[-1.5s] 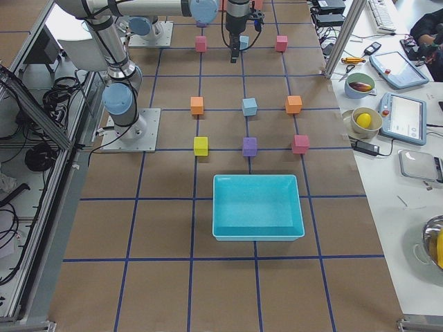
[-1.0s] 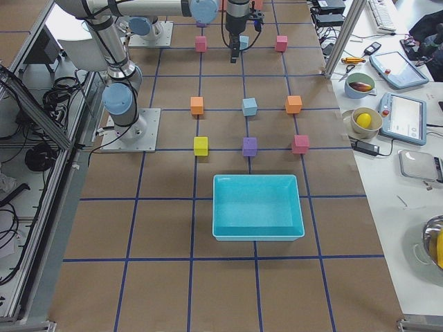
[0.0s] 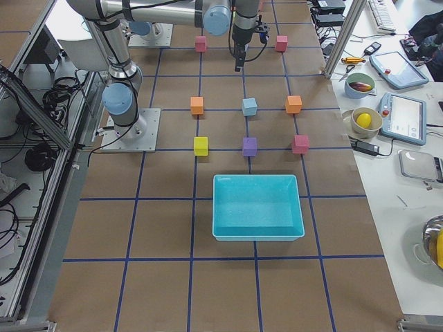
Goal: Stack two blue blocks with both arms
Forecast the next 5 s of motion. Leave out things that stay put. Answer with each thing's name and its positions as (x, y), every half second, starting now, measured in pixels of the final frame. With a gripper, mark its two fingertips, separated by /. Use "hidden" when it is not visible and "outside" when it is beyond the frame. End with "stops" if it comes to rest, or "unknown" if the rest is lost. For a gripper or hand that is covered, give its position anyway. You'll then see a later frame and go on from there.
light blue block: (249, 107) (249, 107) (249, 107) (249, 107) (249, 107) (258, 98) (267, 86) (276, 74) stops
robot's left gripper: outside outside (242, 10)/(241, 19) (243, 26)/(241, 35) (243, 33)/(241, 42) (243, 37)/(241, 45) (241, 38)/(240, 47) (241, 41)/(240, 46) (242, 40)/(241, 45) (246, 36)/(245, 41) (252, 32)/(252, 37)
robot's right gripper: (236, 56)/(237, 71) (253, 73)/(255, 87) (255, 86)/(257, 99) (250, 94)/(253, 108) (248, 100)/(250, 112) (257, 95)/(258, 104) (273, 74)/(274, 82) (278, 67)/(278, 74) stops

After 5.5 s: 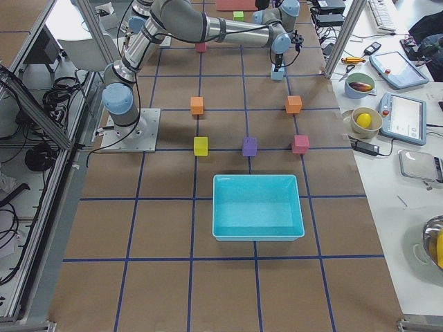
light blue block: hidden hidden (281, 48) (280, 51) (279, 58) (279, 61) stops
robot's left gripper: (259, 26)/(259, 31) (268, 28)/(267, 33) (276, 38)/(276, 43) (277, 50)/(278, 55) (275, 55)/(277, 61) (276, 57)/(277, 63) (276, 59)/(278, 64) (277, 60)/(278, 66) (276, 58)/(279, 68) (275, 40)/(277, 50) (263, 6)/(262, 15)
robot's right gripper: (277, 58)/(276, 70) (271, 56)/(270, 68) (246, 60)/(245, 73) (233, 56)/(232, 69) (224, 52)/(223, 65) (219, 49)/(218, 63) (220, 49)/(220, 62) stops

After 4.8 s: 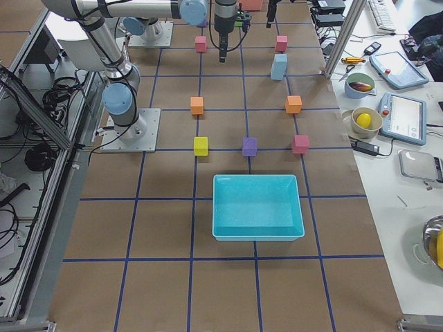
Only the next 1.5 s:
robot's left gripper: (268, 18)/(268, 27) outside outside outside

